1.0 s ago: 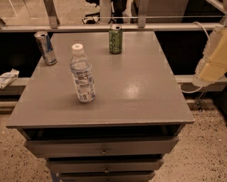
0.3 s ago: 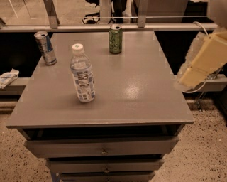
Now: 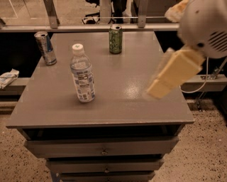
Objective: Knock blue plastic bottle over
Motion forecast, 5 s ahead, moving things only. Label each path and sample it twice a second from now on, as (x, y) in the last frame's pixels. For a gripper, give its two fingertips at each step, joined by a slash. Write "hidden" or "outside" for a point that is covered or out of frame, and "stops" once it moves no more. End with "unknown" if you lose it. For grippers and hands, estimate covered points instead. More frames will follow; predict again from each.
clear plastic bottle with blue label: (83, 75) (83, 75) (83, 75) (83, 75) (83, 75) (83, 75) (83, 75) (85, 68) (85, 58) (92, 45) (109, 57)
robot gripper with yellow fingers: (147, 97)/(167, 15) (95, 104)/(129, 44) (78, 104)/(117, 49) (81, 102)/(118, 52) (81, 96)/(115, 53) (78, 91)/(110, 54) (74, 86)/(102, 57) (76, 76)/(89, 59) (76, 65)/(84, 52) (85, 54)/(90, 41) (104, 65)/(108, 51)

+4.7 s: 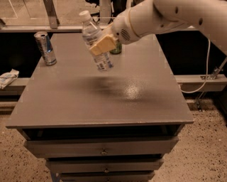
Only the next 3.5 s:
clear plastic bottle with blue label: (97, 42) (115, 65) (120, 75) (118, 77) (116, 75) stops
robot gripper with yellow fingers: (91, 52)/(96, 38) (111, 72)/(114, 58) (117, 82)/(120, 66) (115, 85)/(118, 67) (110, 85)/(116, 59) (113, 89)/(122, 50) (125, 81)/(138, 42) (134, 74)/(150, 37)

